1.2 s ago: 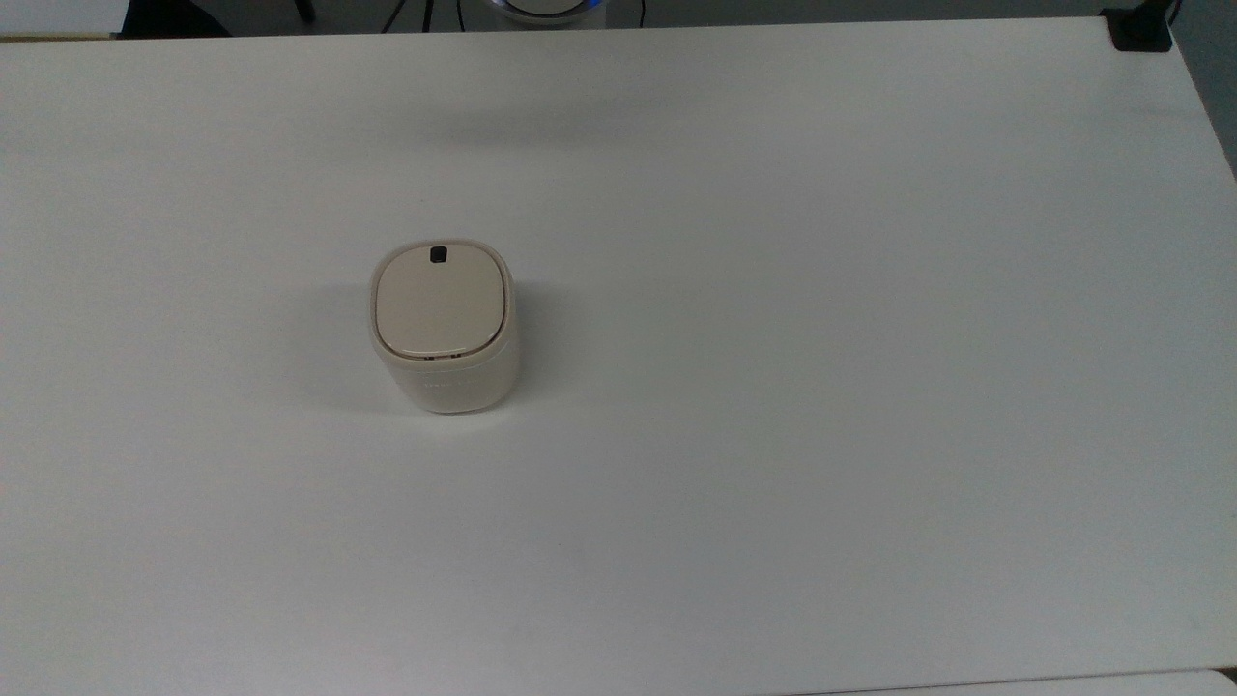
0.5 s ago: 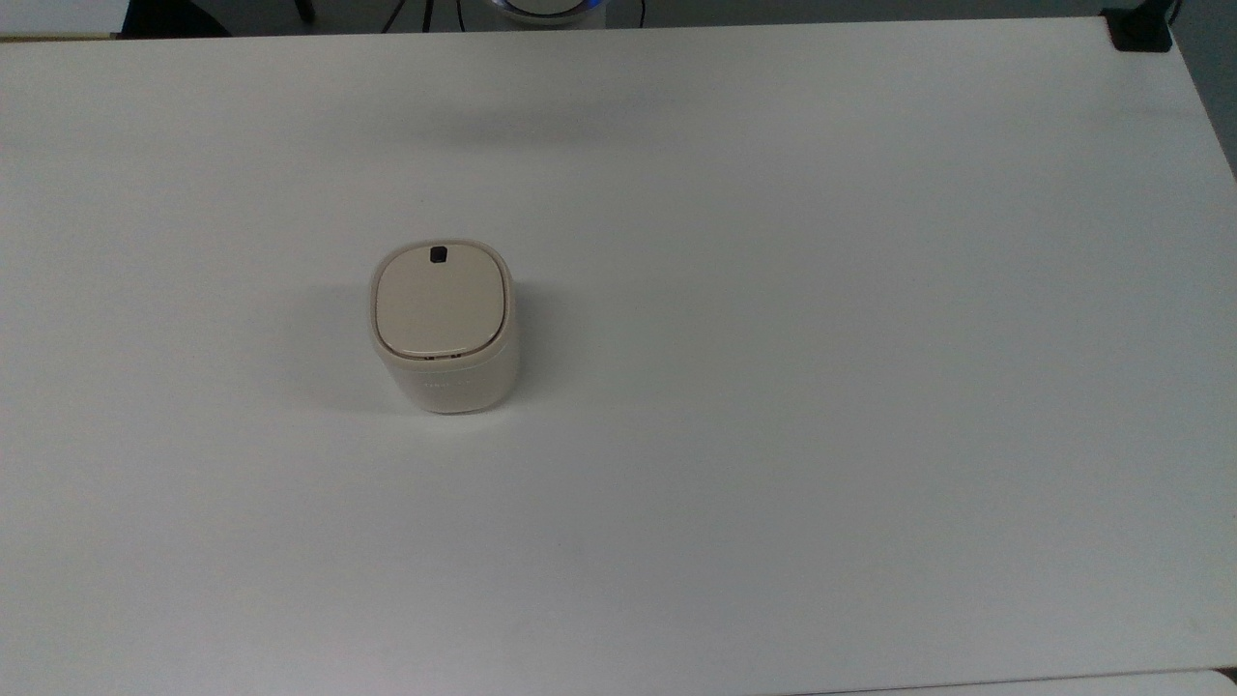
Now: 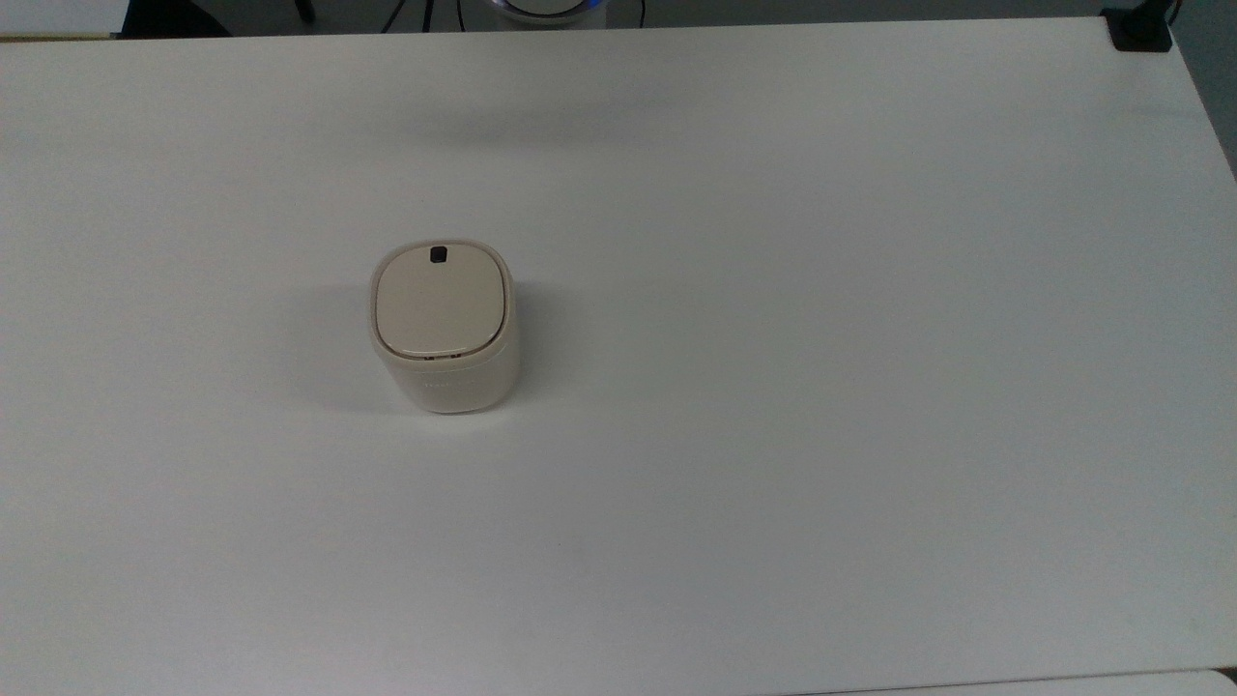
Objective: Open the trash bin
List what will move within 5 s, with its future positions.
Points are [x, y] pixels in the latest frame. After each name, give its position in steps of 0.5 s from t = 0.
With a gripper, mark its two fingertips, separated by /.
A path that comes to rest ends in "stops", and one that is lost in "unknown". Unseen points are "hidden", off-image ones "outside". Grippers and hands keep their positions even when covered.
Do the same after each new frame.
gripper: outside outside [296, 13]/[394, 12] [368, 113]/[399, 113] [442, 241]/[442, 241] [448, 265]/[449, 265] [459, 274]/[460, 274] [403, 187]/[407, 187] [340, 38]/[417, 32] [318, 15]/[420, 12] [324, 13]/[425, 15]

